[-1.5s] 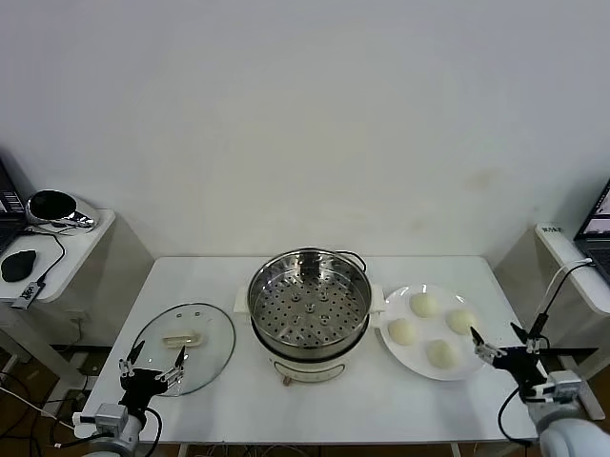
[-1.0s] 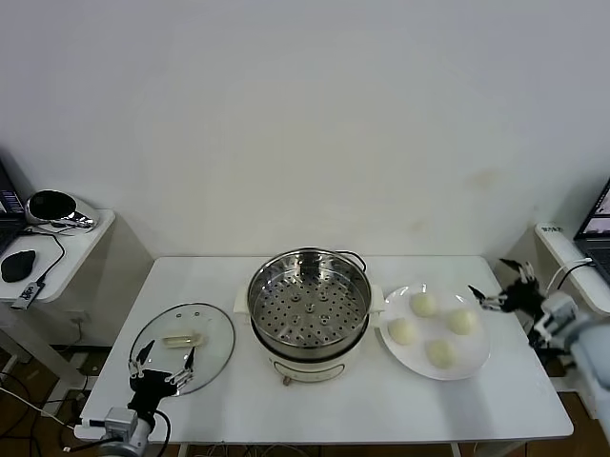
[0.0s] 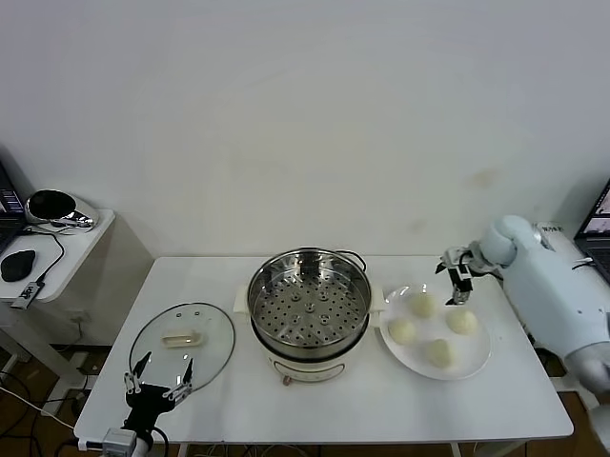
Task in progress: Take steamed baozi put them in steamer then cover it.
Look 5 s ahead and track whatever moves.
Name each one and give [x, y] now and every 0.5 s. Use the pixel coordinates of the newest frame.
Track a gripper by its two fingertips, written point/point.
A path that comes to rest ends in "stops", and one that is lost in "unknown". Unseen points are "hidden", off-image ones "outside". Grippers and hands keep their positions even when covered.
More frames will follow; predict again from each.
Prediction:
white baozi: [424, 305] [424, 305] [424, 305] [427, 297] [429, 290] [432, 283] [379, 264] [327, 246] [310, 259] [308, 271] [305, 276]
robot's right gripper: [437, 278]/[445, 308] [424, 283]/[432, 312] [422, 289]/[430, 317] [422, 290]/[429, 318] [427, 295]/[431, 314] [428, 268]/[432, 286] [366, 238]/[376, 256] [317, 243]/[336, 254] [302, 261]/[323, 266] [299, 273]/[320, 277] [295, 281]/[319, 285]

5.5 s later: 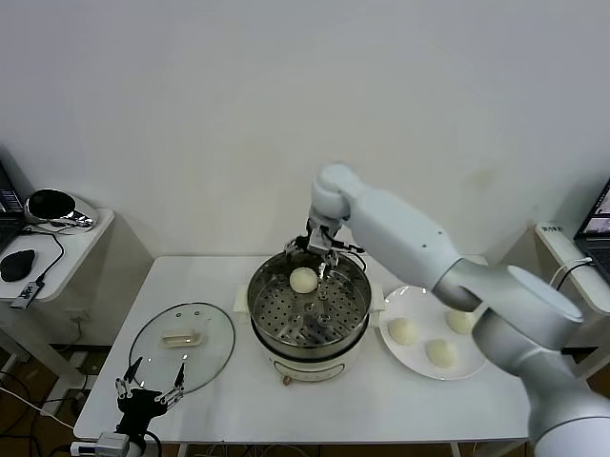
white baozi: [402, 330] [402, 330] [402, 330] [402, 330] [402, 330] [402, 330] [401, 328] [403, 324] [417, 288] [352, 258] [288, 284]
robot's left gripper: [143, 357]/[185, 363] [144, 353]/[186, 360] [153, 354]/[194, 362] [151, 357]/[192, 365] [152, 360]/[192, 367] [152, 362]/[192, 369] [153, 364]/[193, 370] [155, 363]/[195, 369] [157, 354]/[197, 361] [153, 347]/[194, 354] [151, 344]/[193, 351]
robot's right gripper: [294, 257]/[327, 271] [362, 228]/[382, 259] [419, 263]/[430, 297] [419, 301]/[428, 334] [408, 312]/[414, 343] [403, 314]/[408, 345] [401, 318]/[405, 343] [408, 314]/[411, 334] [415, 274]/[418, 295] [346, 253]/[348, 274] [290, 281]/[292, 302]

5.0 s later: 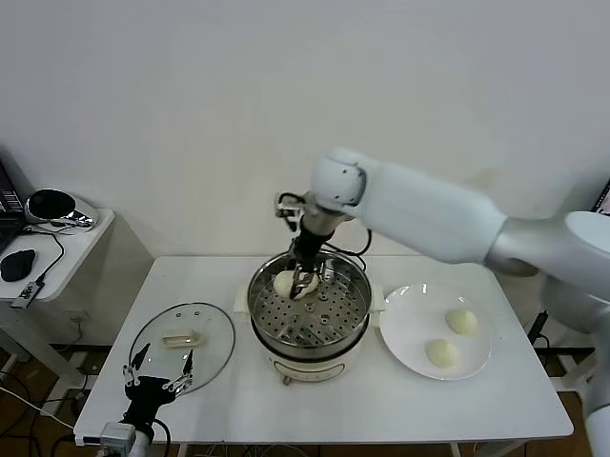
white baozi: [288, 284] [281, 306] stops
white baozi: [441, 353] [441, 353] [441, 353] [441, 353] [441, 353] [441, 353] [441, 353] [441, 353] [441, 353] [441, 351] [442, 331]
robot's left gripper: [151, 344]/[193, 351] [158, 342]/[200, 348] [159, 342]/[201, 348] [160, 342]/[201, 347] [161, 345]/[203, 351] [164, 351]/[205, 358] [165, 359]/[206, 366] stops
robot's right gripper: [290, 281]/[292, 302] [283, 299]/[285, 319] [281, 297]/[282, 318] [282, 282]/[285, 314] [330, 262]/[338, 295] [417, 279]/[428, 313] [445, 317]/[460, 351] [439, 329]/[452, 362] [440, 336]/[453, 369] [441, 342]/[451, 367] [443, 332]/[450, 352]

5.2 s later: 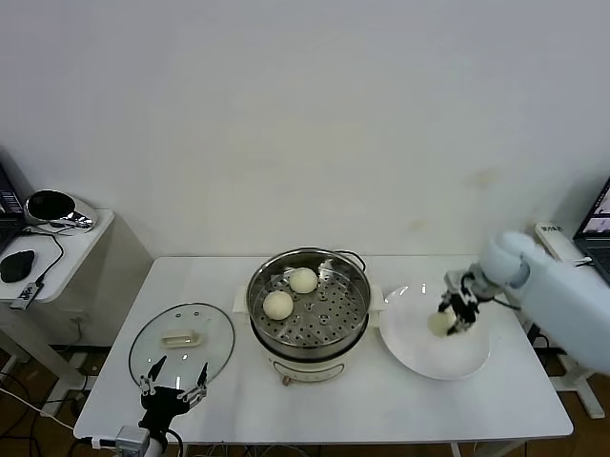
white baozi: [442, 324] [392, 268] [337, 267] [315, 289] [309, 310] [305, 325] stops
robot's left gripper: [167, 358]/[208, 364] [161, 352]/[202, 359] [156, 348]/[198, 353] [151, 344]/[194, 348] [152, 343]/[195, 348] [154, 345]/[197, 349] [155, 345]/[198, 350] [166, 344]/[207, 350] [174, 348]/[214, 355] [175, 354]/[214, 361] [176, 357]/[215, 364]
robot's right gripper: [442, 310]/[449, 330] [389, 248]/[401, 268] [319, 262]/[340, 274] [303, 295]/[326, 297] [299, 317]/[323, 316] [294, 331]/[318, 329] [286, 319]/[325, 322] [343, 253]/[373, 278] [439, 256]/[452, 289] [467, 287]/[477, 319] [463, 305]/[473, 335]

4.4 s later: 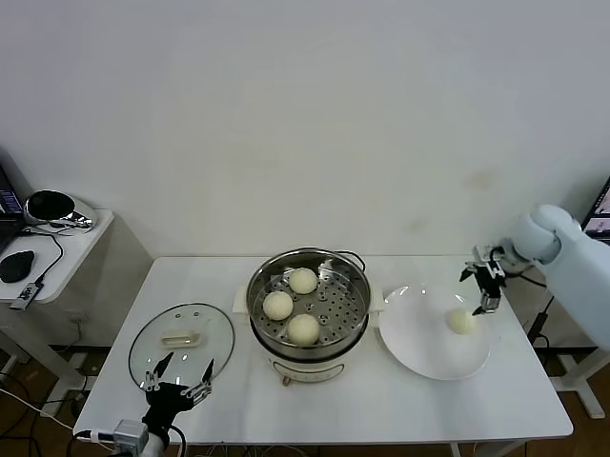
white baozi: [462, 321] [462, 321] [462, 321] [462, 320] [462, 319] [452, 300] [413, 274] [370, 271] [348, 287] [335, 300] [337, 299]
robot's left gripper: [174, 352]/[214, 360] [175, 356]/[215, 363] [175, 358]/[214, 364] [174, 358]/[213, 365] [174, 358]/[213, 365] [172, 355]/[212, 362] [163, 347]/[204, 353] [153, 338]/[195, 344] [154, 335]/[196, 340] stops
robot's right gripper: [465, 284]/[475, 316] [465, 302]/[475, 332] [461, 306]/[471, 336] [459, 306]/[469, 336] [461, 311]/[468, 332] [456, 298]/[461, 317] [410, 260]/[416, 281] [367, 263]/[373, 284] [343, 279]/[348, 299] [338, 291]/[341, 311] [339, 289]/[342, 310]

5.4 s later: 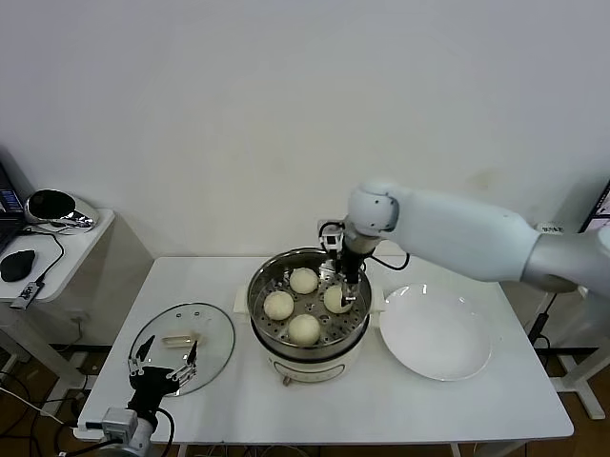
robot's left gripper: [156, 336]/[198, 341] [156, 335]/[198, 339] [162, 329]/[202, 333] [157, 316]/[197, 322] [150, 300]/[184, 318] [160, 308]/[172, 332] [166, 320]/[174, 344] [168, 324]/[174, 348] [169, 315]/[176, 339] [168, 306]/[176, 329] [165, 304]/[176, 326]
robot's right gripper: [342, 275]/[346, 307] [353, 222]/[348, 256] [421, 178]/[392, 203] [494, 232]/[459, 236] [521, 303]/[486, 296] [531, 322]/[495, 312] [531, 329]/[495, 318] [529, 331]/[494, 319] [526, 336]/[491, 324] [524, 340]/[489, 328] [525, 341]/[489, 330]

